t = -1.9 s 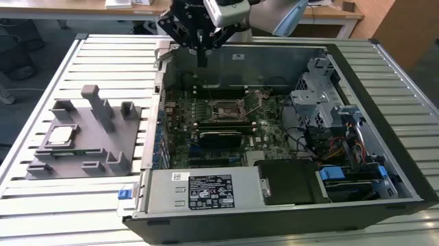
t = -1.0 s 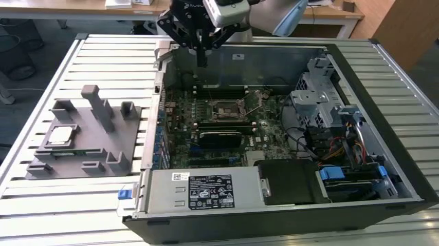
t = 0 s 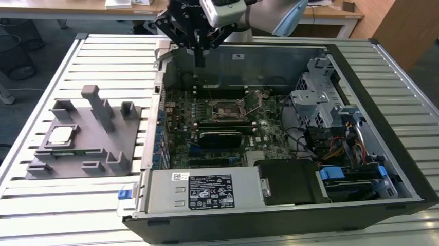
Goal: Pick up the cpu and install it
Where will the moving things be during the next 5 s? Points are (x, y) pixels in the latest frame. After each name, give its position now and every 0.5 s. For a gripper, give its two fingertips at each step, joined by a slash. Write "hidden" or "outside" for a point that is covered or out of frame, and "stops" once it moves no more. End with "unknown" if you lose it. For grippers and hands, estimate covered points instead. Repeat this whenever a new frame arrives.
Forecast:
gripper: (200, 69)/(200, 69) (199, 69)/(199, 69) (198, 69)/(198, 69) (197, 70)/(197, 69) (197, 70)/(196, 70) (196, 70)/(196, 70) (196, 70)/(195, 70) (195, 70)/(195, 70) (194, 70)/(194, 70) (193, 70)/(192, 70) (190, 70)/(190, 70)

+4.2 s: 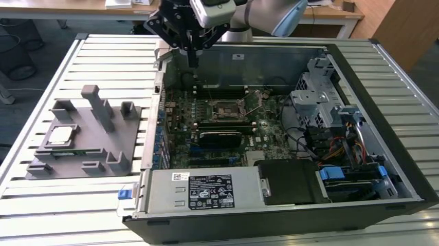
gripper: (194, 70)/(194, 70) (192, 70)/(191, 70) (190, 70)/(189, 70) (188, 70)/(188, 70) (187, 70)/(186, 70) (185, 70)/(185, 70) (184, 70)/(184, 70) (183, 70)/(183, 70) stops

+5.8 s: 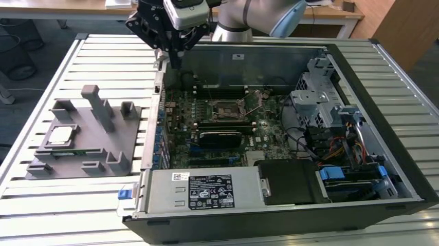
gripper: (177, 71)/(177, 71) (176, 71)/(175, 71) (174, 71)/(174, 71) (173, 72)/(172, 72) (171, 72)/(171, 72) (170, 72)/(170, 72) (169, 72)/(168, 72) (167, 72)/(167, 72) (166, 72)/(166, 72) stops

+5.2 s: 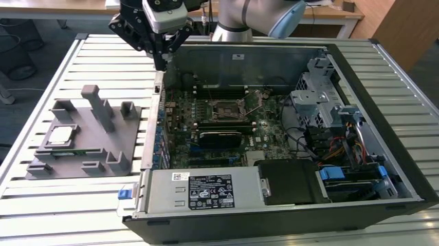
gripper: (163, 73)/(163, 73) (162, 73)/(161, 73) (159, 73)/(158, 73) (154, 73)/(154, 73) (149, 73)/(149, 73) (145, 73)/(145, 73) (139, 73)/(139, 73) (135, 73)/(135, 73) (132, 72)/(131, 72) (128, 72)/(127, 72) (124, 71)/(123, 71)

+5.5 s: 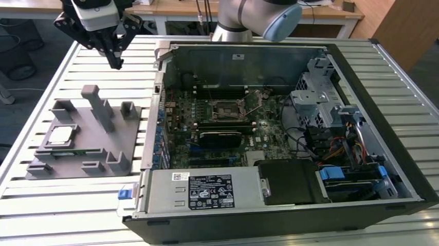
gripper: (120, 71)/(119, 71) (116, 71)/(115, 71) (111, 71)/(111, 71) (107, 71)/(106, 71) (102, 71)/(102, 71) (96, 71)/(96, 71) (88, 71)/(87, 71) (78, 74)/(77, 74) (73, 79)/(72, 79) (71, 82)/(71, 82) (66, 85)/(65, 85)

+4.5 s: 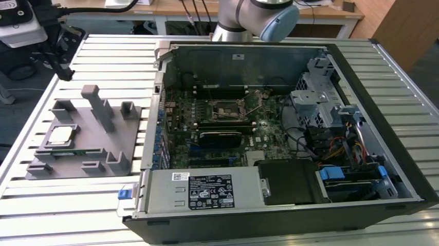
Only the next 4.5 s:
gripper: (71, 82)/(71, 82) (66, 85)/(65, 85) (54, 85)/(54, 85) (44, 87)/(44, 87) (39, 90)/(39, 90) (33, 91)/(33, 91) (27, 91)/(27, 91) stops

